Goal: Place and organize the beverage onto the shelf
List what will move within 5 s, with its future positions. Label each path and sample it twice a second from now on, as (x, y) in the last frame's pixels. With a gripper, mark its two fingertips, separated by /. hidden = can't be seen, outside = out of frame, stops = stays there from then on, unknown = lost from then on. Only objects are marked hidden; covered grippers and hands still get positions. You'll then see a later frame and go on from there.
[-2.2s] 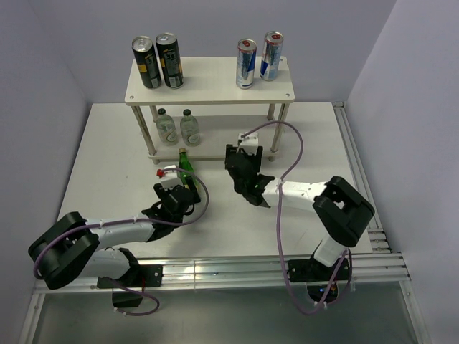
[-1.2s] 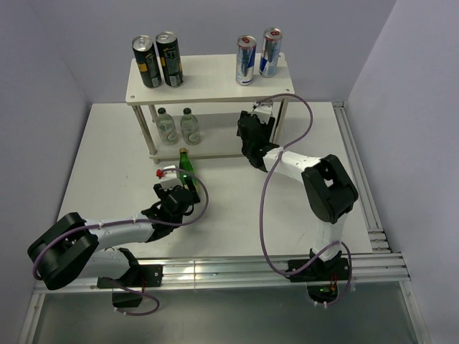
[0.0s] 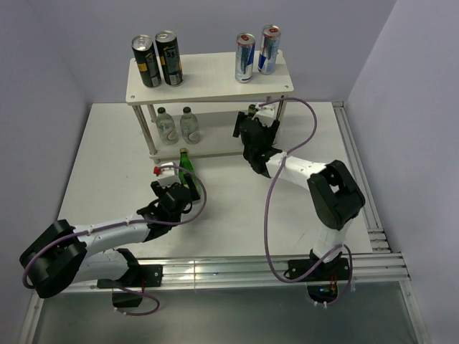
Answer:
green glass bottle: (188, 176) (188, 176) (188, 176) (188, 176) (186, 177) (184, 178) (193, 168) (209, 142) (221, 128) (228, 124) (229, 123)
robot's left gripper: (173, 188)/(194, 183) (173, 178)/(195, 173) (172, 169)/(194, 165) (174, 175)/(195, 172) (178, 176)/(194, 174) (174, 177)/(191, 175) (184, 165)/(201, 165) (203, 137)/(220, 137) (214, 129)/(231, 130) (221, 123)/(238, 124) (220, 123)/(237, 121)
robot's right gripper: (243, 124)/(265, 129) (241, 132)/(265, 138) (253, 157)/(277, 163) (266, 168)/(290, 174) (268, 168)/(292, 175) (269, 169)/(293, 176) stops

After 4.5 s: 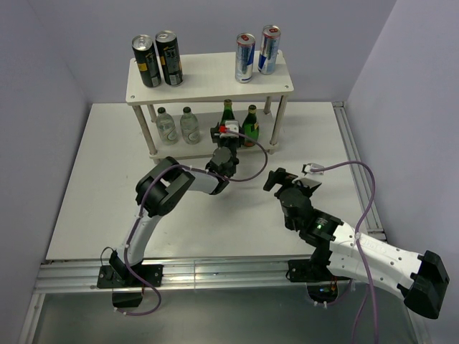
green glass bottle: (228, 124) (229, 123) (231, 123) (233, 123) (231, 121) (228, 119) (226, 116) (225, 113) (222, 110) (219, 106) (213, 103)
robot's left gripper: (221, 123)/(238, 124) (220, 123)/(237, 121) (222, 123)/(239, 121) (223, 124)/(243, 123) (230, 125)/(244, 125) (225, 123)/(244, 123) (226, 122)/(245, 122) (225, 128)/(245, 128) (219, 126)/(241, 127) (217, 114)/(239, 117) (209, 116)/(230, 119)

